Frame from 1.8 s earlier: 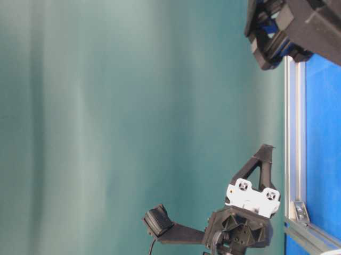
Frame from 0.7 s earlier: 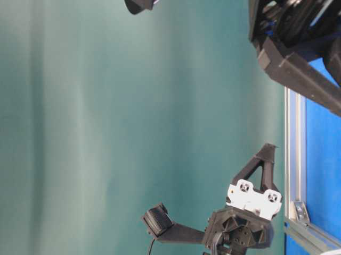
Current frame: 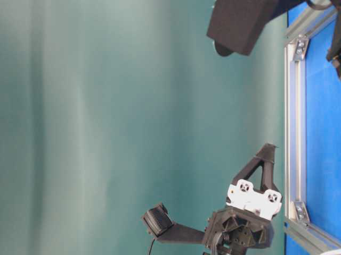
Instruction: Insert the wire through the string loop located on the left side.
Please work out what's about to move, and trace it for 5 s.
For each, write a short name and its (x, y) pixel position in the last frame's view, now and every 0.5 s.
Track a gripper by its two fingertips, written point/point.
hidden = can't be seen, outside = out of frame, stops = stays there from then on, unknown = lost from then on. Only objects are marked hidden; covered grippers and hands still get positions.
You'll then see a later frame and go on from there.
black USB wire: hidden hidden hidden hidden hidden hidden hidden hidden hidden (328, 151) (335, 204)
right gripper: outside outside outside outside outside outside outside outside outside (329, 130)/(322, 133) (338, 181)/(332, 183)

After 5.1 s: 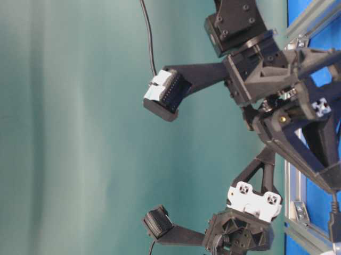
left gripper: (273, 147)/(270, 147) (273, 147)/(270, 147) (273, 147)/(270, 147) (273, 147)/(270, 147) (273, 147)/(270, 147) (273, 147)/(270, 147) (273, 147)/(270, 147) (273, 208)/(269, 208) outside outside outside
right gripper: (338, 190)/(332, 192) (338, 190)/(332, 192) (338, 190)/(332, 192) (338, 190)/(332, 192) (338, 191)/(332, 193) (340, 230)/(339, 232) (340, 253)/(337, 254) stops

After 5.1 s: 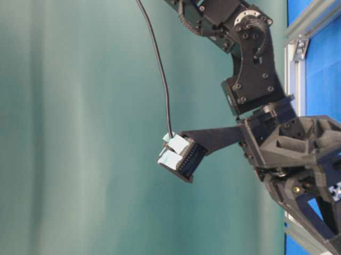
black USB wire: hidden hidden hidden hidden hidden hidden hidden (332, 237) (335, 245) stops
right gripper: (340, 253)/(337, 254) (340, 253)/(337, 254) (340, 253)/(336, 254) (340, 253)/(336, 254) (340, 253)/(337, 254) (340, 249)/(338, 248) (340, 241)/(337, 233) (340, 237)/(339, 228) stops

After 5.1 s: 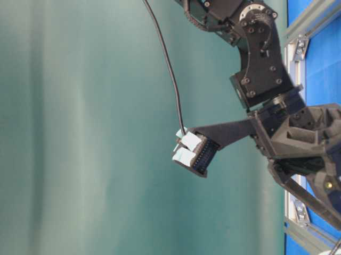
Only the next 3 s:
right gripper: (340, 236)/(340, 227) (332, 245)/(329, 241) (312, 251)/(306, 251) (244, 245)/(239, 247) (237, 244)/(233, 244) stops

